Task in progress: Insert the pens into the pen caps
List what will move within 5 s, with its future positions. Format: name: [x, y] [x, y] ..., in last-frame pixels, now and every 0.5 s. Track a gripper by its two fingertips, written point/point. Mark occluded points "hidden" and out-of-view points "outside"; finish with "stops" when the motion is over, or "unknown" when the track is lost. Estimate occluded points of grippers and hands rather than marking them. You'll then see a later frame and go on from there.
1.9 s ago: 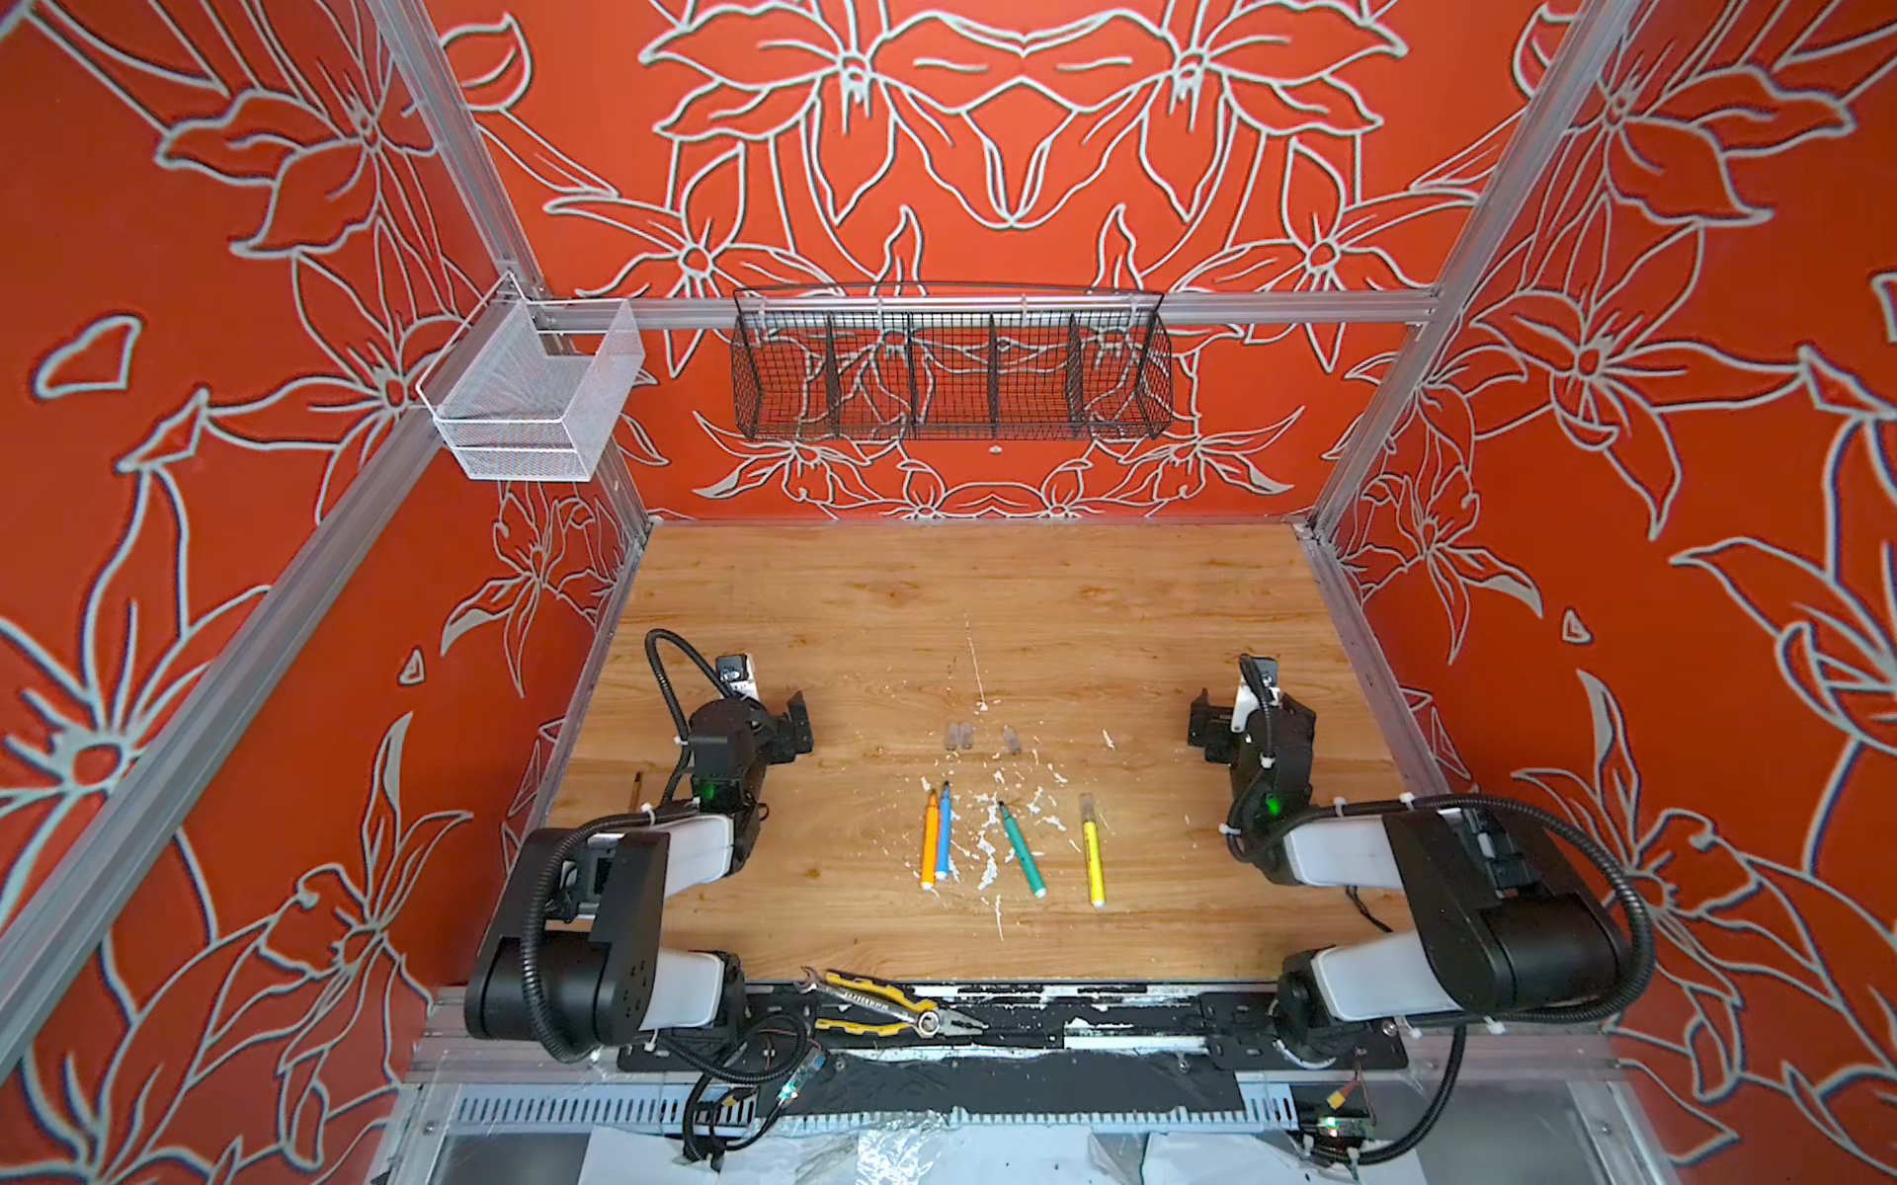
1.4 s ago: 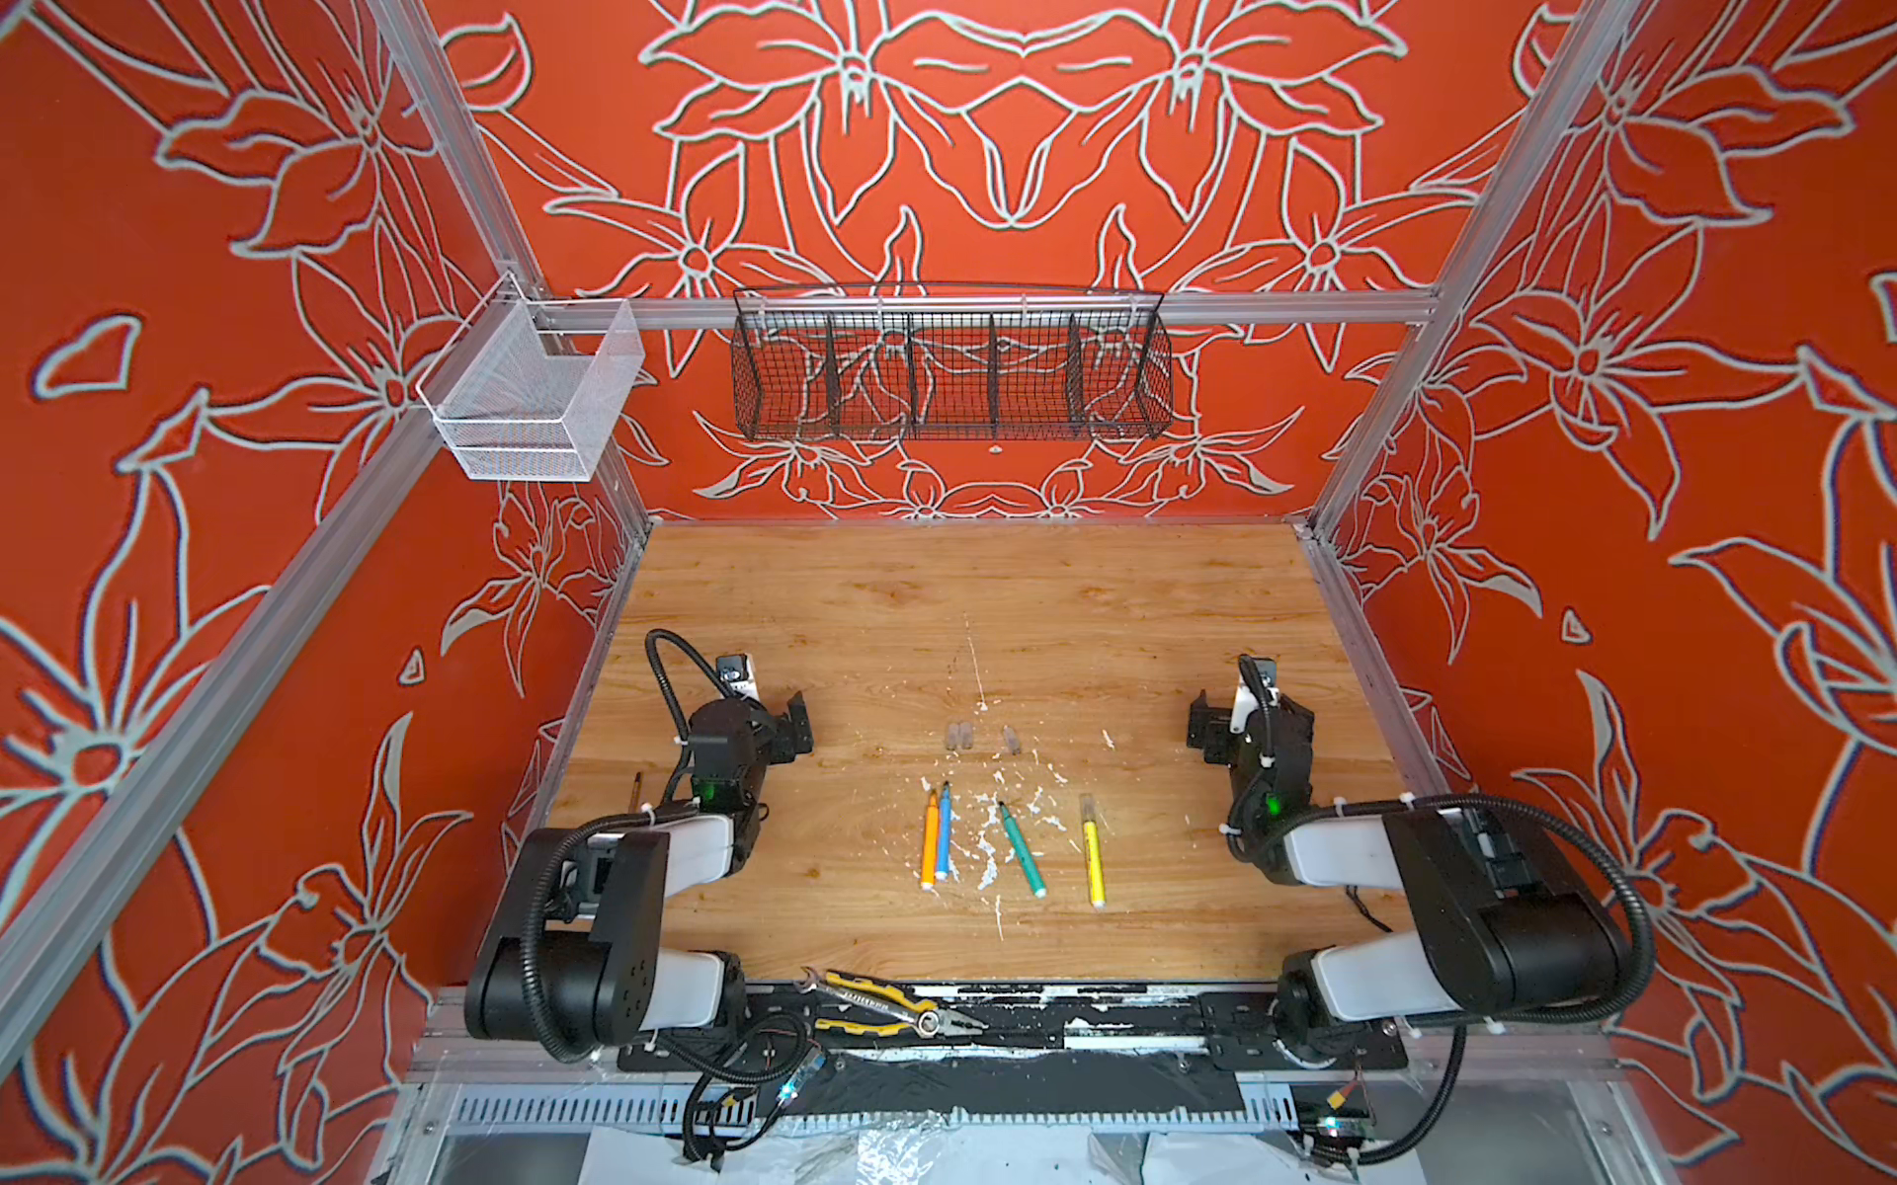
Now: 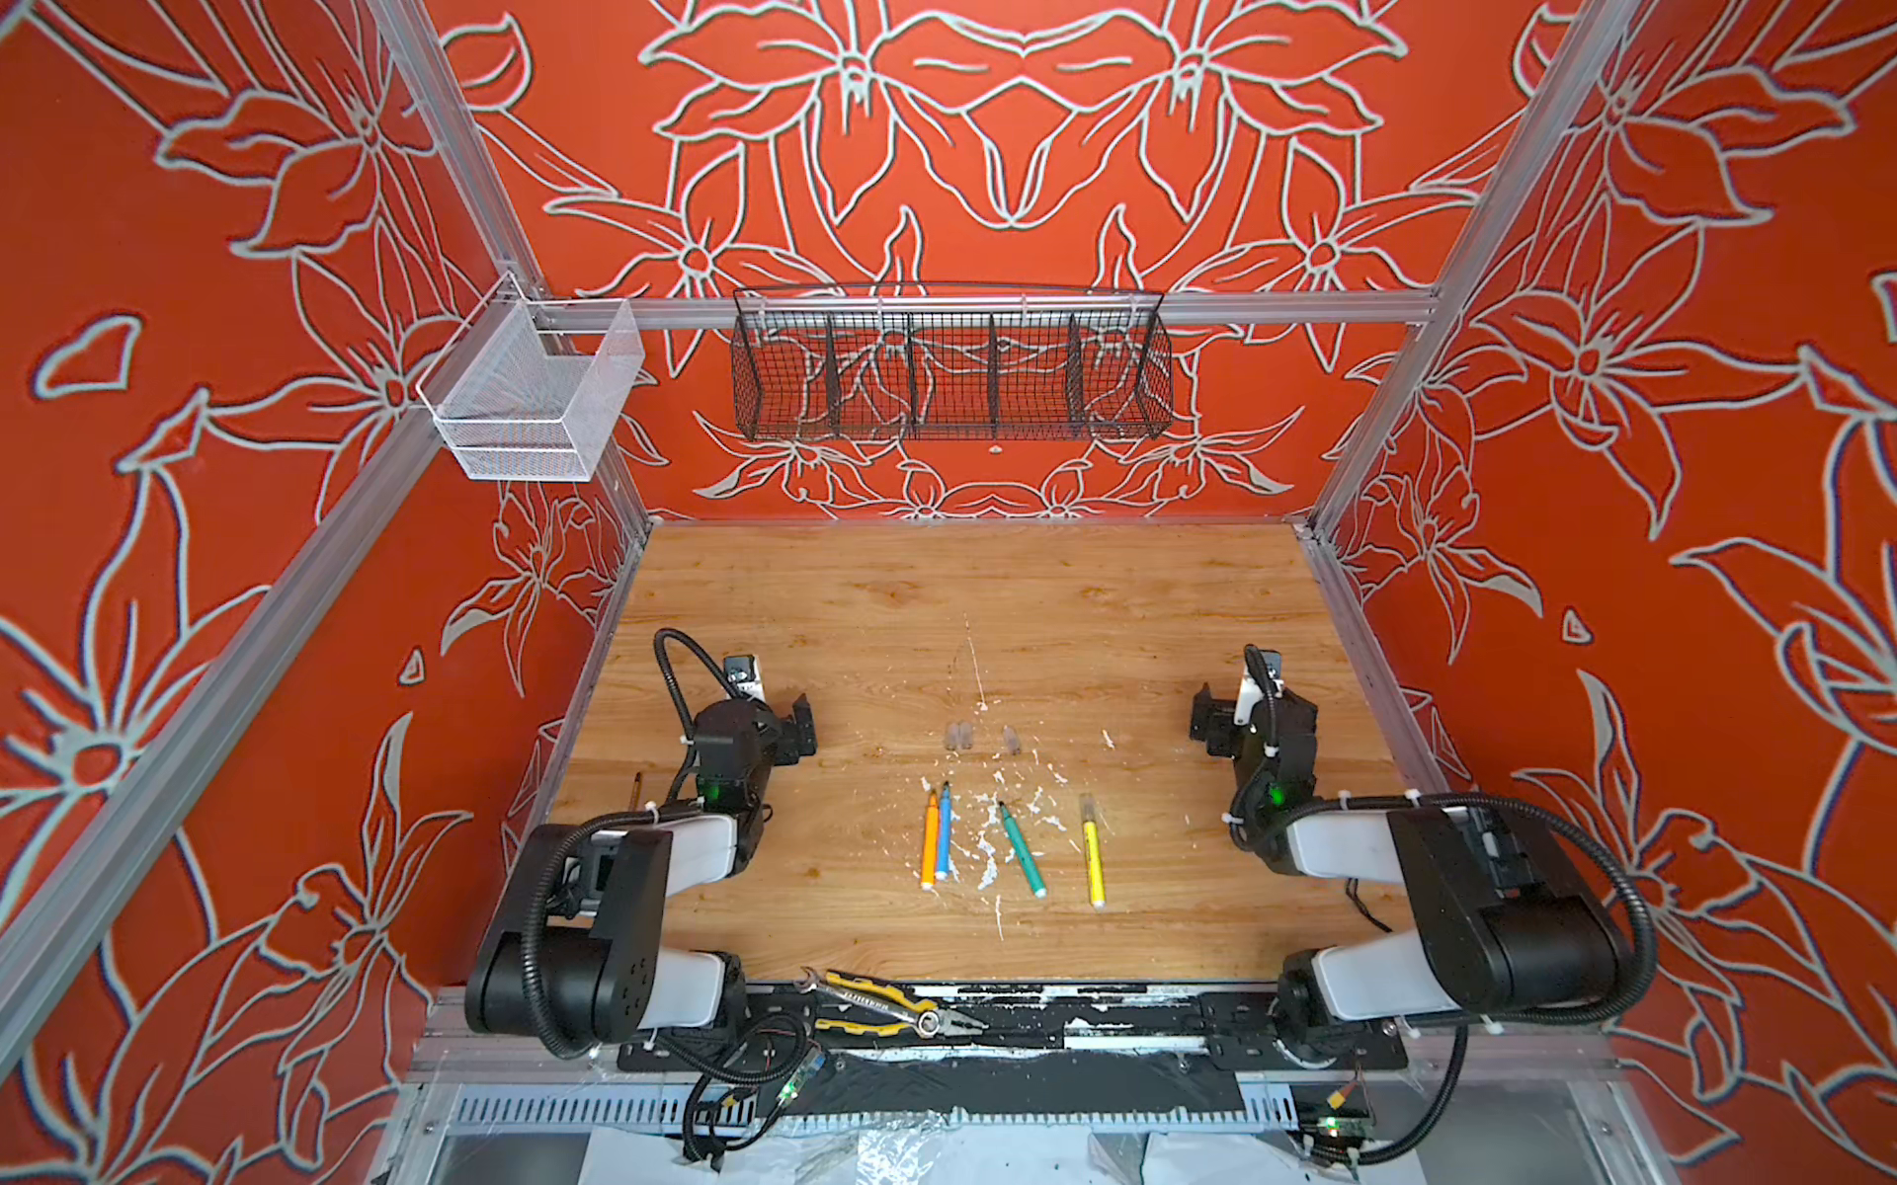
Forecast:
yellow pen: [1091, 850] [1091, 850] [1091, 850] [1091, 850] [1091, 850] [1091, 850] [1091, 850] [1089, 850] [1071, 841] [1026, 803] [1014, 786]
left gripper: [806, 693]/[794, 705] [820, 678]/[809, 693] [833, 664]/[824, 680] [863, 633]/[863, 669] [879, 630]/[881, 676] [880, 633]/[883, 681] [902, 643]/[902, 674] [918, 650]/[915, 664] [934, 665]/[931, 676] [977, 707]/[974, 714] [1002, 704]/[999, 712]
right gripper: [1197, 699]/[1206, 684] [1180, 702]/[1182, 674] [1163, 704]/[1157, 665] [1089, 763]/[1103, 730] [1058, 822]/[1090, 800] [1077, 840]/[1112, 824] [1077, 853]/[1115, 843] [1073, 872]/[1106, 863] [1063, 863]/[1085, 856] [1023, 814]/[1037, 802] [1008, 796]/[1021, 784]

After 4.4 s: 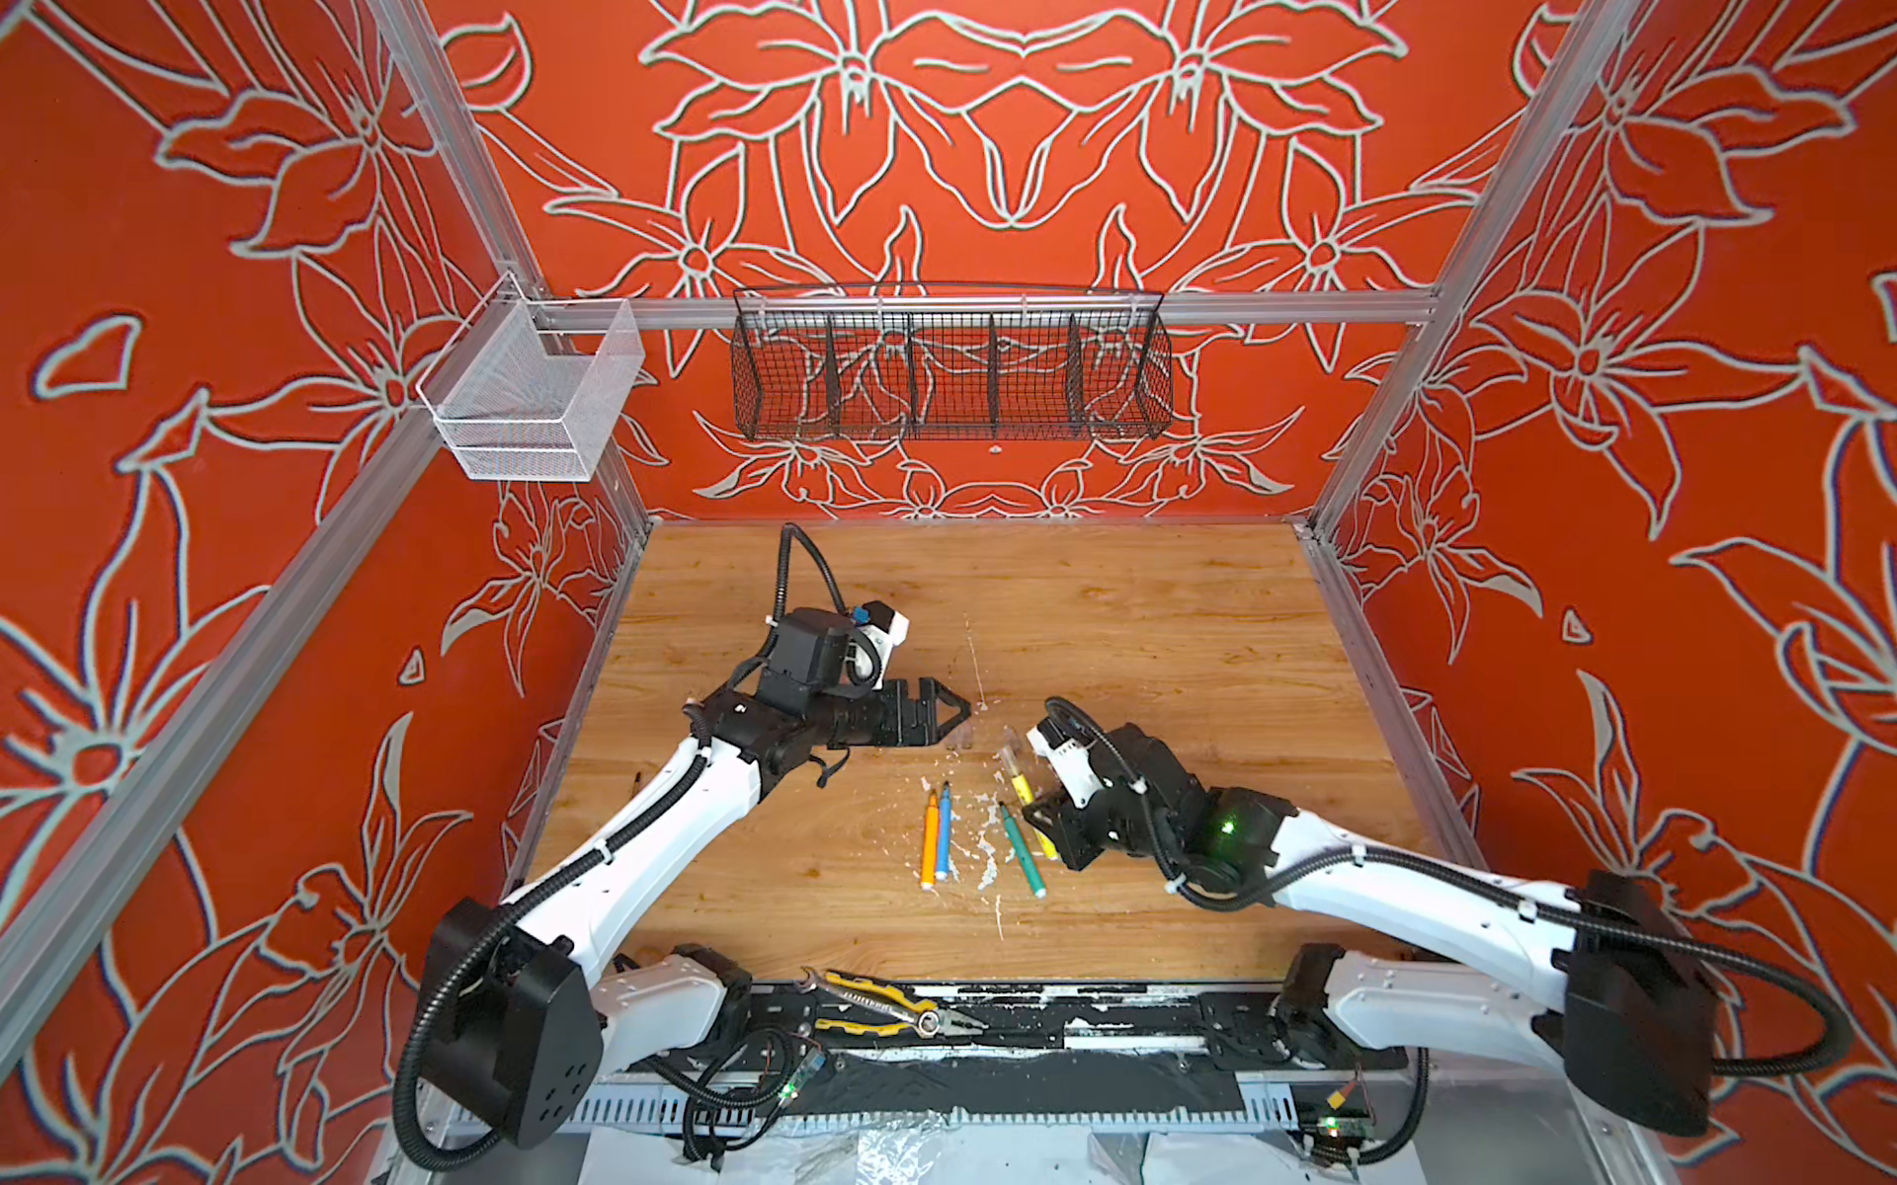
yellow pen: [1029, 806] [1017, 790] [1005, 773] [1047, 752] [1114, 717] [1180, 681] [1188, 694] stops
left gripper: [972, 708]/[969, 714] [997, 705]/[994, 712] [1023, 702]/[1020, 711] [986, 682]/[1000, 693] [920, 647]/[962, 664] [854, 613]/[925, 634] [822, 641]/[899, 661] [833, 667]/[899, 686] [874, 693]/[915, 709] [897, 709]/[924, 723] [893, 713]/[920, 725]
right gripper: [1026, 818]/[1040, 806] [1011, 800]/[1024, 788] [996, 782]/[1008, 770] [1038, 762]/[1052, 753] [1103, 729]/[1122, 725] [1168, 696]/[1192, 696] [1174, 700]/[1204, 696] [1135, 740]/[1167, 729] [1067, 803]/[1095, 785] [1021, 850]/[1048, 829] [1015, 877]/[1044, 861]

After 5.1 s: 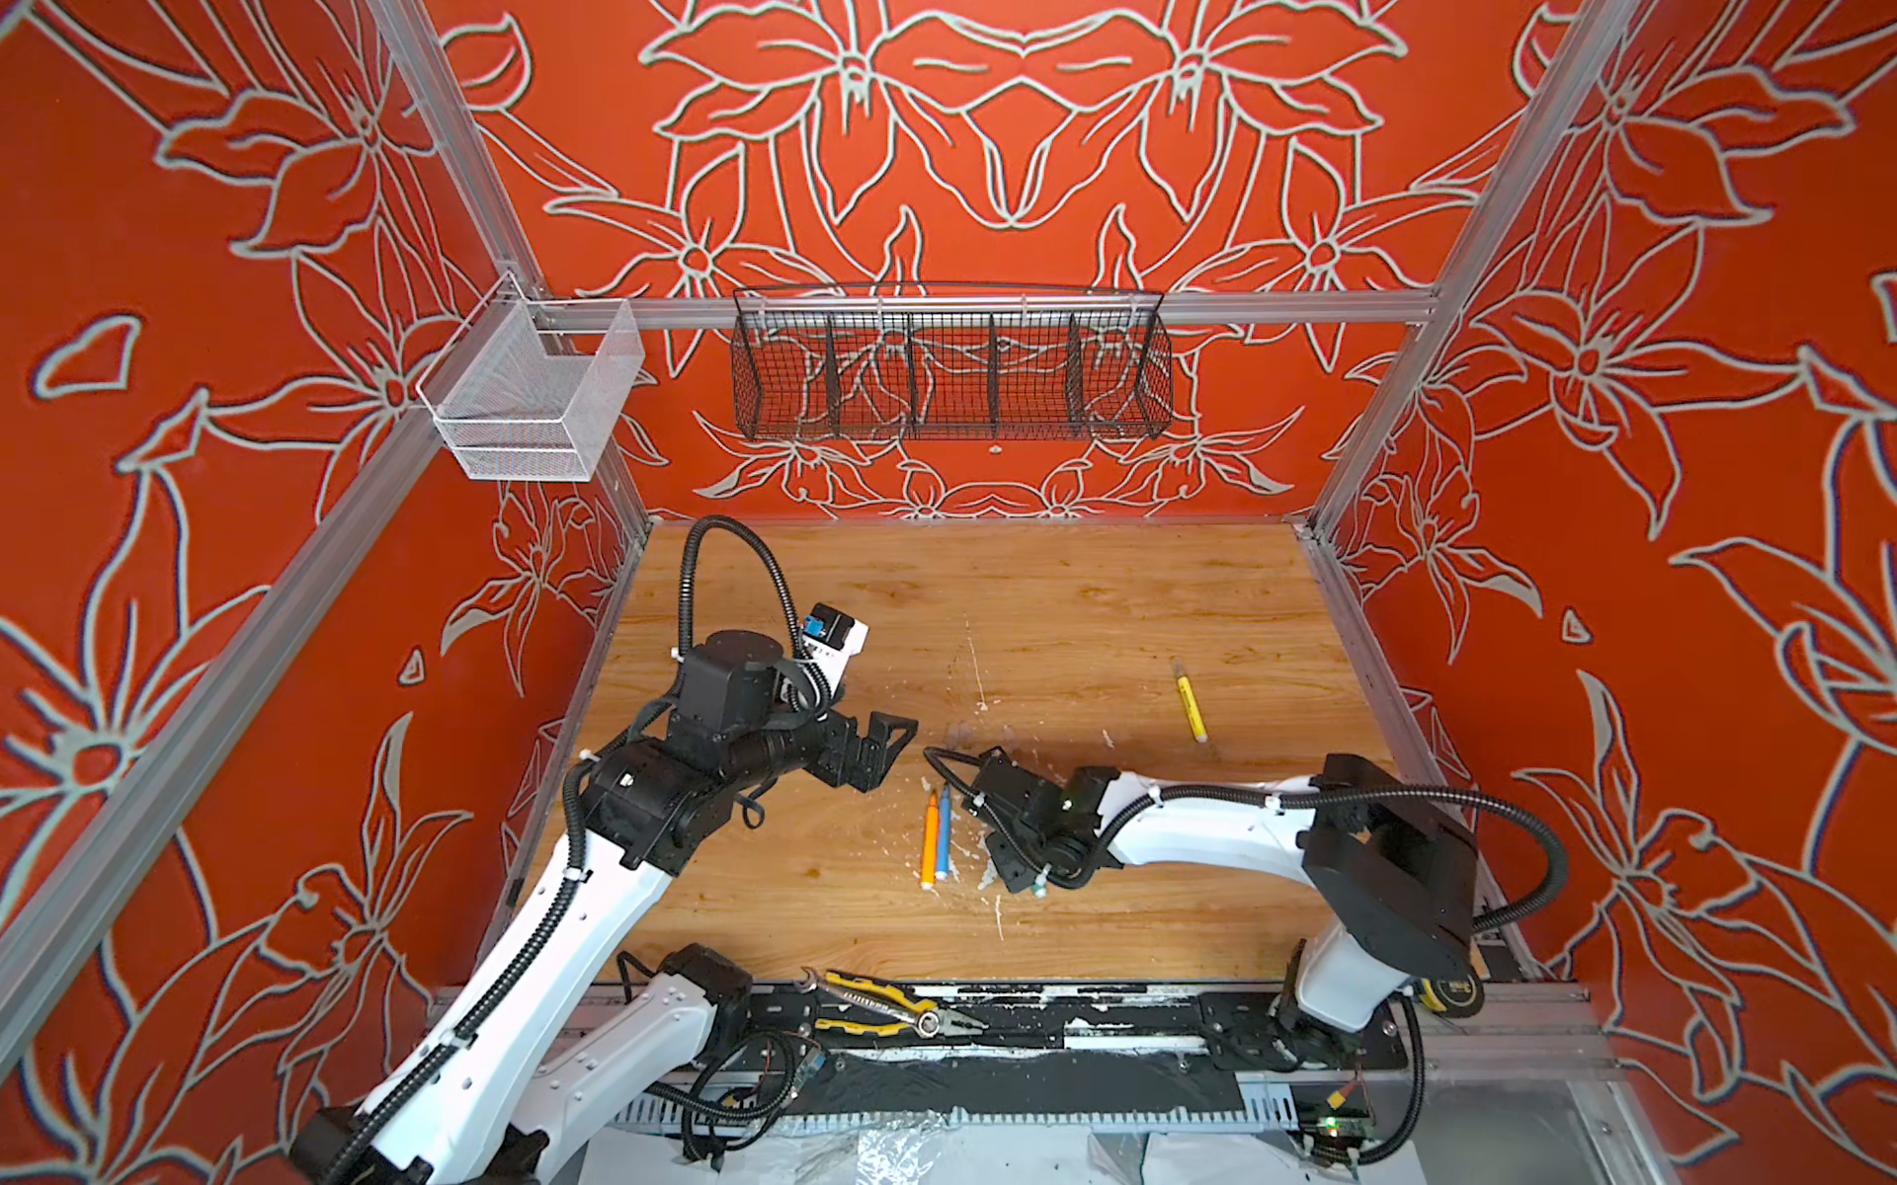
green pen: [1020, 847] [1026, 837] [1062, 821] [1106, 828] [1114, 846] [1116, 857] [1114, 859] [1112, 852] [1069, 834] [1018, 799] [1008, 783]
clear pen cap: [1014, 744] [1014, 744] hidden [1014, 744] hidden hidden hidden hidden [996, 693] stops
left gripper: [892, 714]/[919, 726] [905, 709]/[925, 722] [967, 699]/[975, 720] [1025, 704]/[1029, 730] [1011, 730]/[1031, 742] [1005, 741]/[1031, 747] [1005, 741]/[1025, 744] [1007, 710]/[1016, 718] [1001, 693]/[999, 704] stops
right gripper: [1014, 883]/[1043, 868] [1024, 876]/[1046, 864] [1058, 851]/[1078, 840] [1098, 837]/[1115, 828] [1108, 855]/[1123, 846] [1110, 866]/[1125, 857] [1109, 868]/[1123, 859] [1104, 861]/[1119, 852] [1060, 843]/[1072, 834] [1009, 810]/[1018, 799] [999, 791]/[1008, 781]

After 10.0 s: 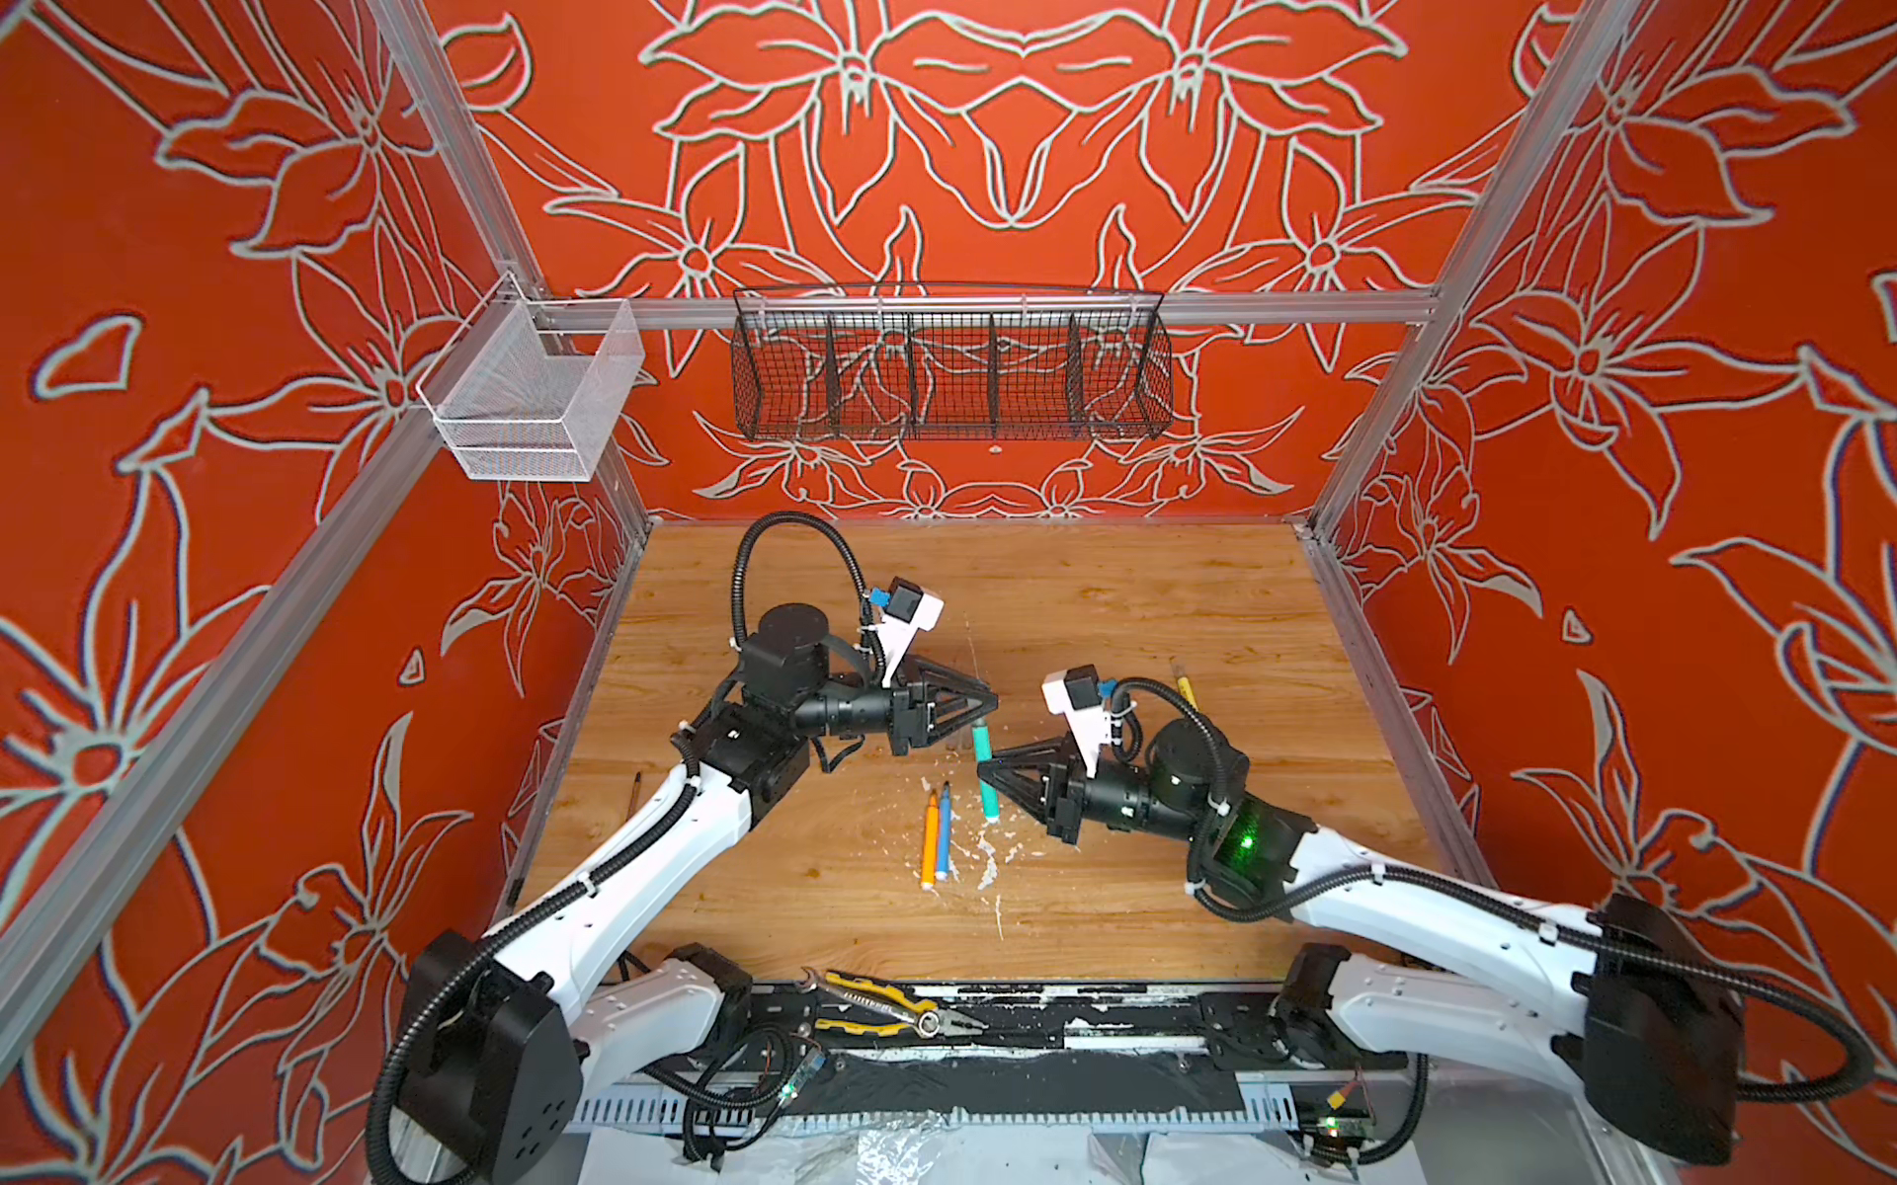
right gripper: [975, 773]/[987, 761] [981, 776]/[993, 764] [987, 755]/[996, 744] [972, 761]/[984, 750] [972, 760]/[981, 751] [968, 754]/[976, 744] [947, 748]/[953, 734] [941, 744]/[946, 732] [943, 747]/[948, 735] [950, 756]/[956, 744] [971, 765]/[977, 754]

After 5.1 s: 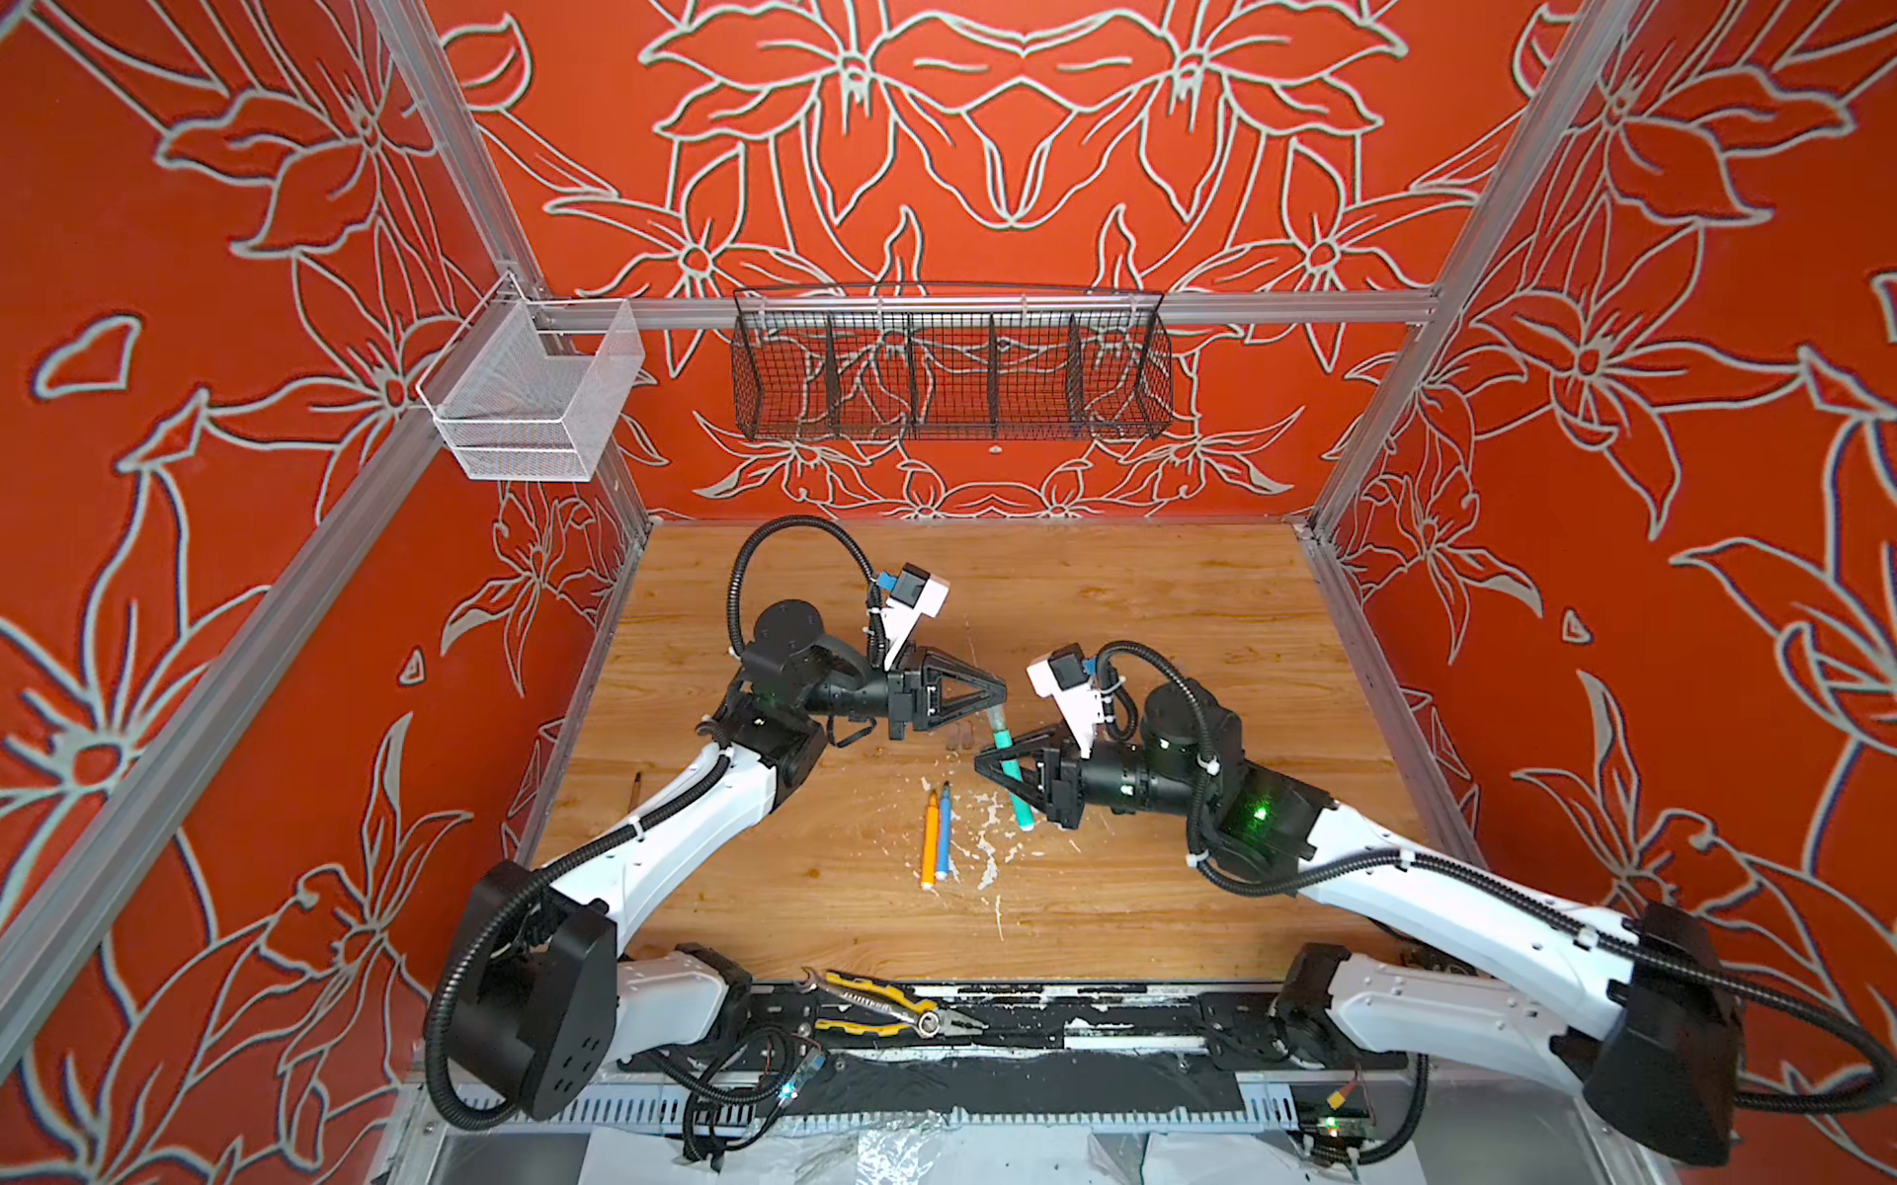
green pen: [1011, 773] [1031, 784] [1037, 788] [1031, 782] [1020, 773] [1014, 770] [1011, 770] [1030, 777] [1046, 786] stops
clear pen cap: [996, 714] [1014, 722] [1023, 729] [1015, 722] [1002, 711] [996, 711] [996, 711] [1016, 715] [1033, 725] stops
left gripper: [1005, 684]/[1005, 699] [1023, 695]/[1023, 708] [1031, 699]/[1031, 714] [1005, 682]/[1005, 697] [960, 655]/[960, 670] [996, 687]/[996, 702] [1005, 693]/[1005, 705] [1025, 697]/[1025, 709] [1043, 709]/[1042, 721] [1050, 722]/[1048, 734] [1043, 729]/[1043, 741]
right gripper: [975, 767]/[981, 755] [993, 773]/[998, 761] [999, 779]/[1005, 767] [992, 775]/[998, 763] [981, 767]/[987, 755] [975, 764]/[981, 752] [972, 764]/[978, 752] [990, 768]/[996, 756] [1006, 777]/[1012, 765] stops

